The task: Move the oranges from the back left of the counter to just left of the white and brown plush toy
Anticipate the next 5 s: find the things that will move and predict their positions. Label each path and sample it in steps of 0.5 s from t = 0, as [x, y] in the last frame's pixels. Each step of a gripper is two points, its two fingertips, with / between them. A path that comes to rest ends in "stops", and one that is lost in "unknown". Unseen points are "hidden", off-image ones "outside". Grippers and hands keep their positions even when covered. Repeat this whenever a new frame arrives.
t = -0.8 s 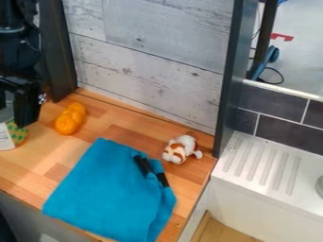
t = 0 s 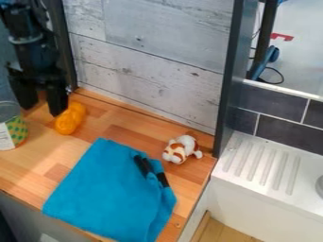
orange lumpy plastic toy food: [71, 119] [71, 119] [69, 118] [69, 116] [75, 107] [89, 102] [123, 117] [142, 129] [145, 133] stops
black robot gripper: [28, 107]/[58, 113] [38, 109]/[67, 114] [46, 115]/[73, 119] [53, 119]/[79, 123] [58, 110]/[86, 115] [71, 103]/[99, 111] [112, 116]/[132, 126] [131, 128]/[149, 138] [132, 132]/[150, 143] [124, 114]/[145, 126] [91, 108]/[116, 123]

